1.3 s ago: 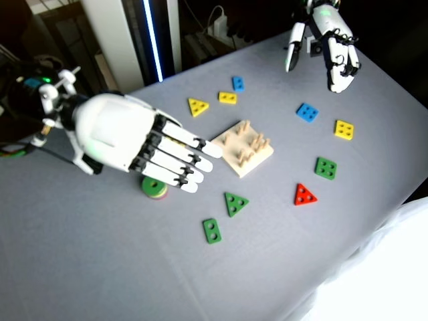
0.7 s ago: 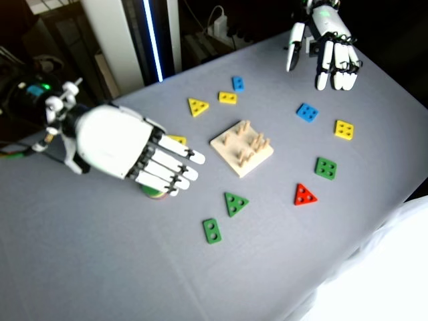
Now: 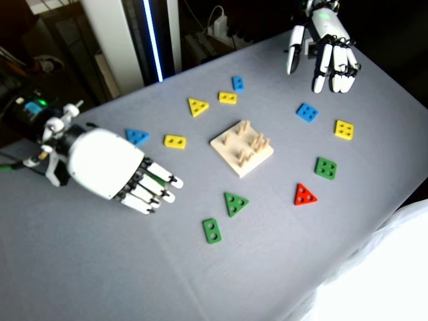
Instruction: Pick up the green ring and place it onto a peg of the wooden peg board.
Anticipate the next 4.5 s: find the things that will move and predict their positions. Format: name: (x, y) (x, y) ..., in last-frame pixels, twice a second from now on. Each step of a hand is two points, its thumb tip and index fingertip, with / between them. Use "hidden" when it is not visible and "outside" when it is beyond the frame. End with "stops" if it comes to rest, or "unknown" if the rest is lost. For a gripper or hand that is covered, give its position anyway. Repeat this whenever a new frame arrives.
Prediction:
green ring: (154, 187) hidden hidden hidden hidden hidden hidden hidden hidden (226, 141)
left robot hand: (146, 164)/(182, 185) (146, 172)/(174, 190) (148, 174)/(169, 189) (174, 152)/(195, 161) (205, 131)/(227, 132) (216, 131)/(236, 129) (218, 132)/(240, 130) (221, 132)/(243, 131) (219, 110)/(256, 113) (217, 92)/(265, 98)
right robot hand: (290, 73)/(316, 92) (291, 73)/(317, 92) (291, 74)/(317, 92) (292, 75)/(316, 92) (291, 75)/(314, 93) (290, 76)/(313, 93) (291, 76)/(313, 93) (292, 76)/(314, 93) (295, 70)/(321, 86) (298, 65)/(327, 80)

